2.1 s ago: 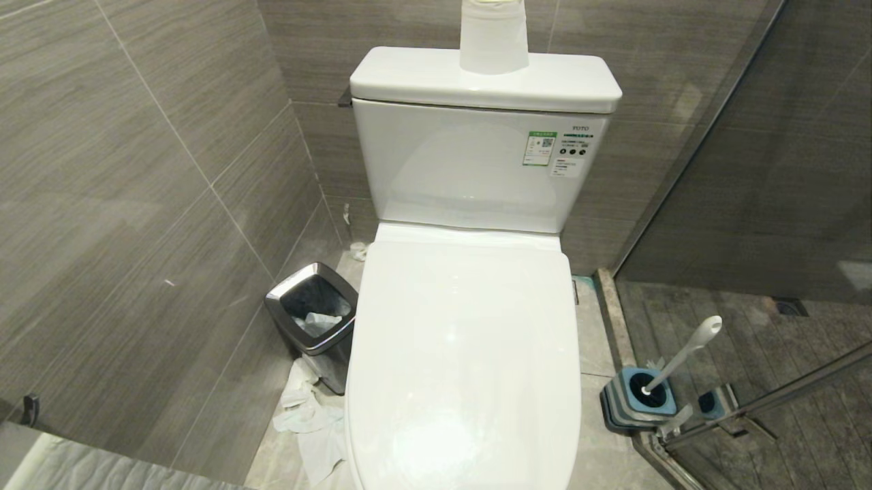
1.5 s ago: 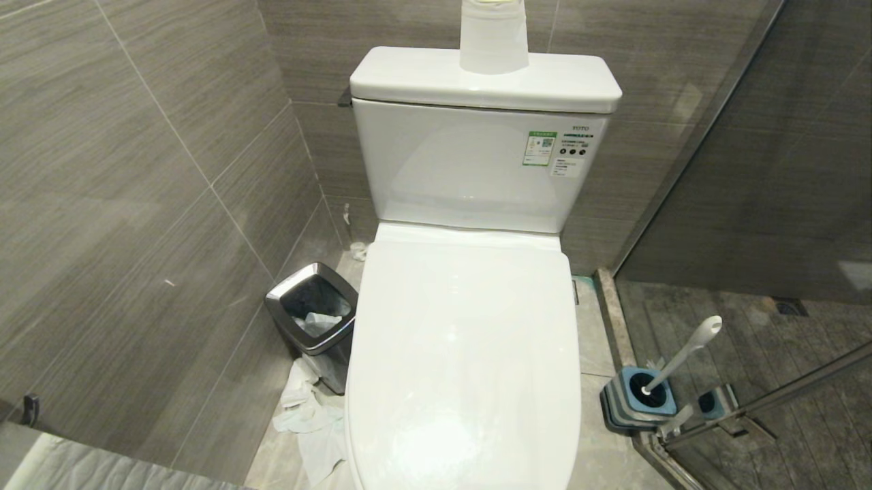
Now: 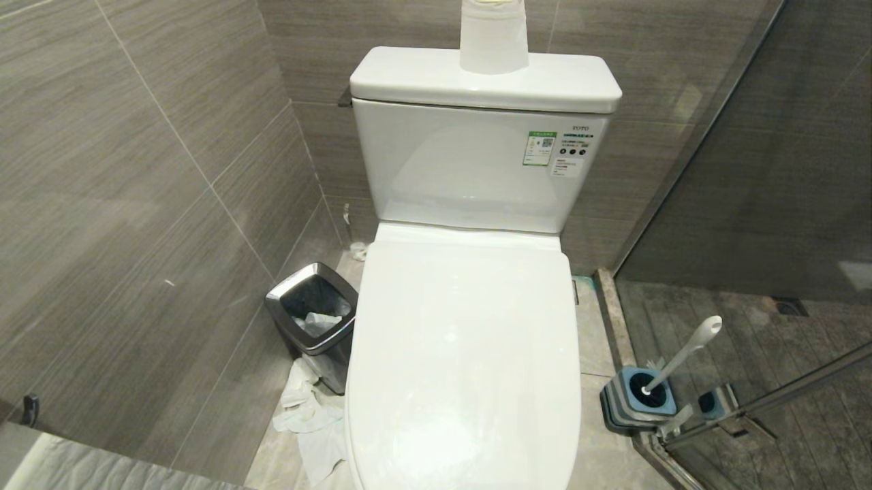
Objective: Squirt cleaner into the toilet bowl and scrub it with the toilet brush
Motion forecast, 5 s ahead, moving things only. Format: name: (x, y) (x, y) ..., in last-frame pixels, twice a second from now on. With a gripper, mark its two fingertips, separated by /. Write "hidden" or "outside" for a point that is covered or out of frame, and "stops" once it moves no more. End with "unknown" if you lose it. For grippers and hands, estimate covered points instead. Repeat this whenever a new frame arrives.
robot's left gripper: outside outside outside outside outside (114, 211)/(116, 212) (213, 236)/(215, 236) (260, 259)/(261, 259) (307, 285)/(308, 285) (338, 297)/(338, 296) (334, 301)/(336, 299)

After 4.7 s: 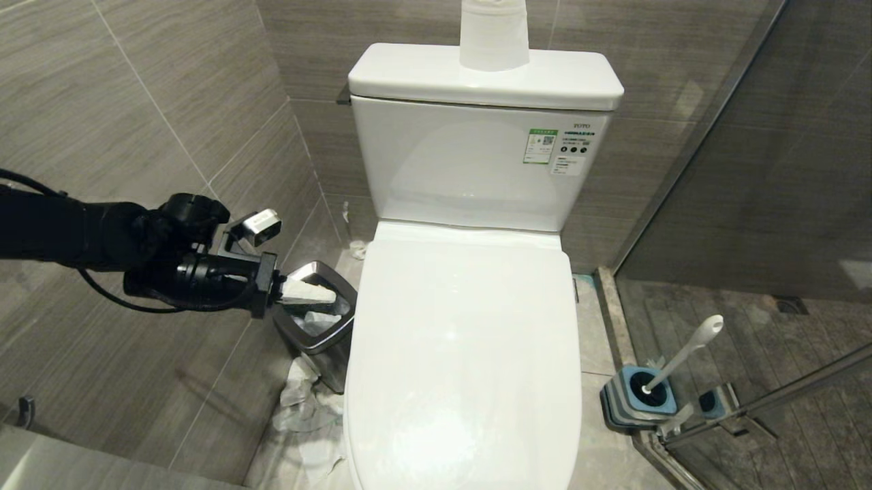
robot's left gripper: (339, 296)/(340, 296) (329, 314)/(337, 306) (322, 353)/(333, 339) (322, 368)/(333, 356) (336, 376)/(347, 373) (339, 381)/(355, 381) (347, 404)/(363, 406) (356, 409)/(373, 415) (359, 420)/(377, 428) (365, 442)/(382, 454) (372, 441)/(385, 453)

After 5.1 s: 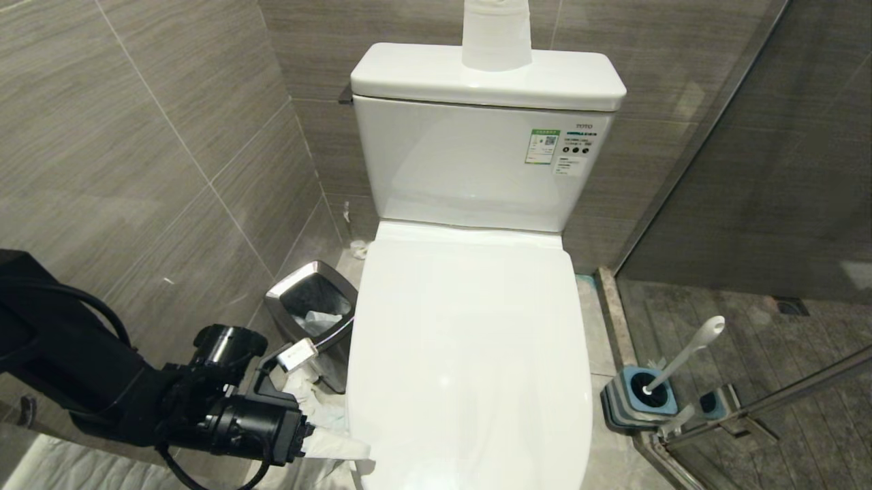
white toilet lid and seat: (470, 374) (469, 374) (470, 374) (471, 374) (473, 374) (474, 373) (474, 372) (474, 371) (474, 366) (477, 350) (480, 315)
robot's left gripper: (373, 442)/(384, 454) (366, 464)/(371, 476) (364, 467)/(364, 483) (367, 459)/(362, 476) (369, 447)/(349, 459) (367, 433)/(339, 439) (378, 423)/(355, 436) (386, 407)/(377, 410) (378, 391)/(385, 379) (380, 359)/(393, 318) (381, 317)/(393, 254)

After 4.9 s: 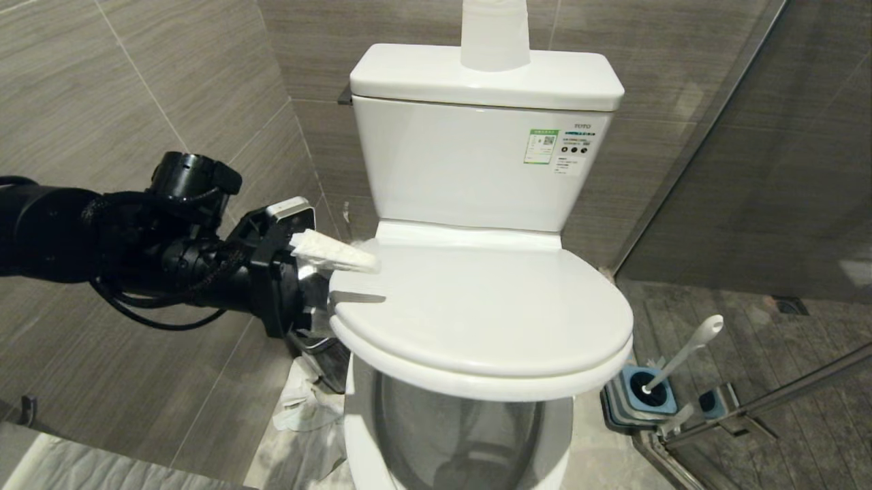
white toilet lid and seat: (480, 321) (483, 272) (485, 229) (485, 203) (487, 168) (486, 141) (484, 126) (482, 118) stops
robot's left gripper: (381, 324)/(394, 263) (381, 288)/(391, 215) (387, 236)/(393, 135) (393, 219)/(398, 109) (408, 161)/(409, 39) (418, 125)/(418, 19) (417, 112)/(427, 28) (412, 115)/(431, 45) (414, 107)/(440, 37) (411, 113)/(440, 46) (410, 119)/(439, 55)

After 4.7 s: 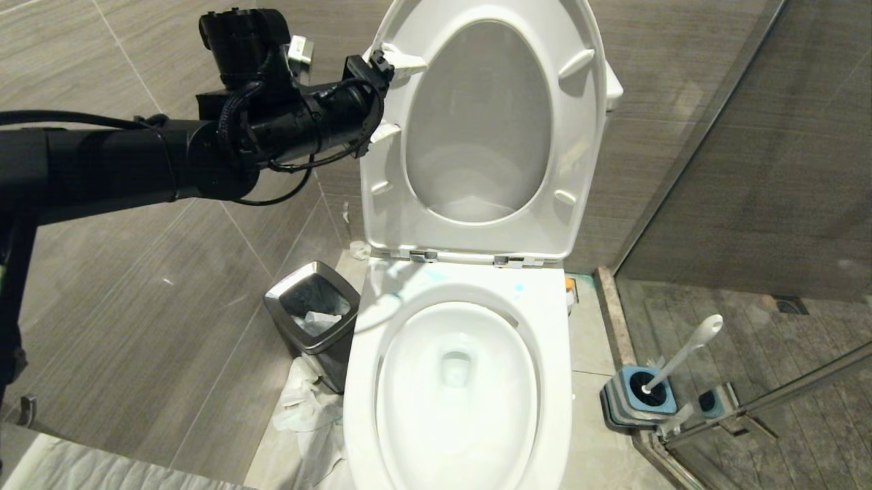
robot's left gripper: (408, 119)/(438, 54) (411, 118)/(438, 52) (419, 119)/(440, 48) (421, 104)/(437, 22) (411, 84)/outside (278, 110)/outside outside outside outside outside outside

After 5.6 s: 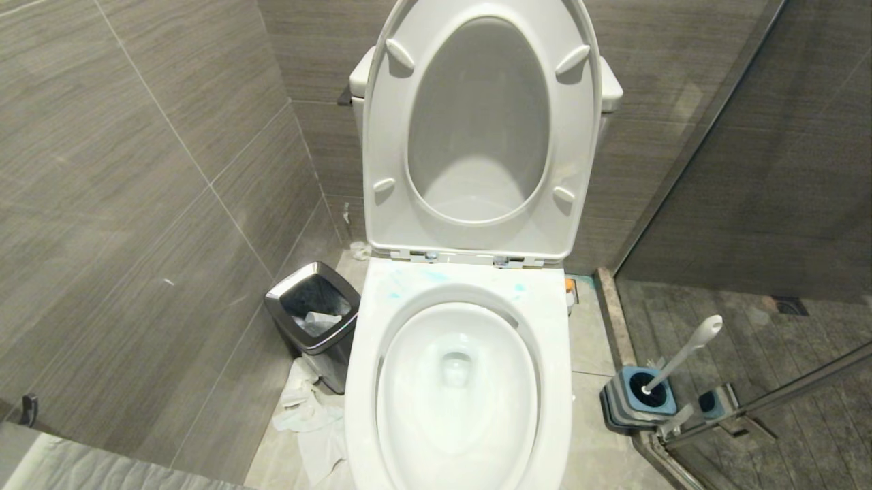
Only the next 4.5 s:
white toilet lid and seat: (478, 117) (478, 117) (478, 117) (478, 117) (478, 117) (478, 117) (478, 117) (478, 117) (482, 105) (489, 87)

